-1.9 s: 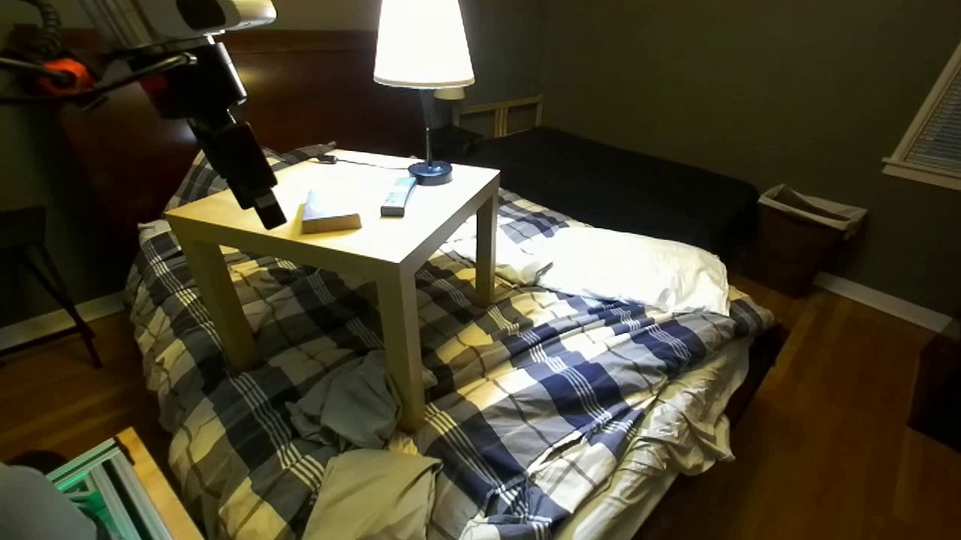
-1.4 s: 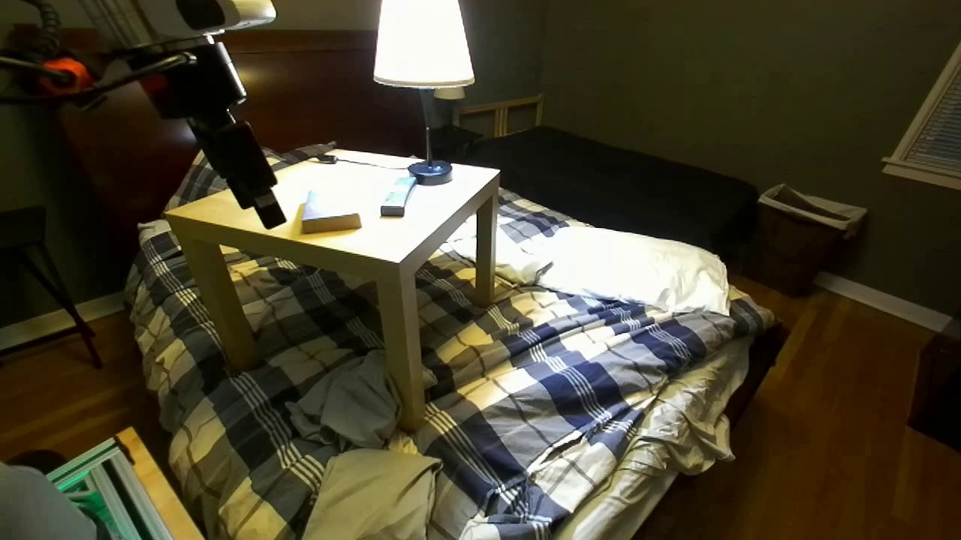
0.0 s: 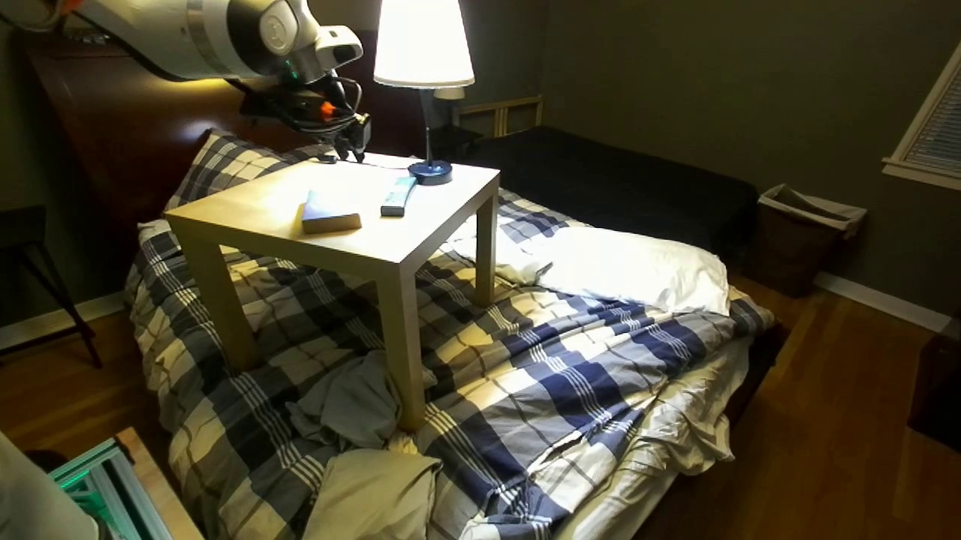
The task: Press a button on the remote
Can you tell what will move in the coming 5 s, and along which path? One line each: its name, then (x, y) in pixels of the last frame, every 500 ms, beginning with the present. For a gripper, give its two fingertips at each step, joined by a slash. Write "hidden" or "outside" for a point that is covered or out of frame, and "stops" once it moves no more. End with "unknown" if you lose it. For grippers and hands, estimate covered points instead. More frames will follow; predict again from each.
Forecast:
gripper: (363, 159)/(347, 157) (385, 159)/(385, 159) (395, 175)/(395, 175) (394, 176)/(394, 176) (394, 176)/(394, 176) (394, 176)/(394, 176) (393, 175)/(393, 175) (395, 181)/(394, 181) (396, 185)/(396, 185) stops

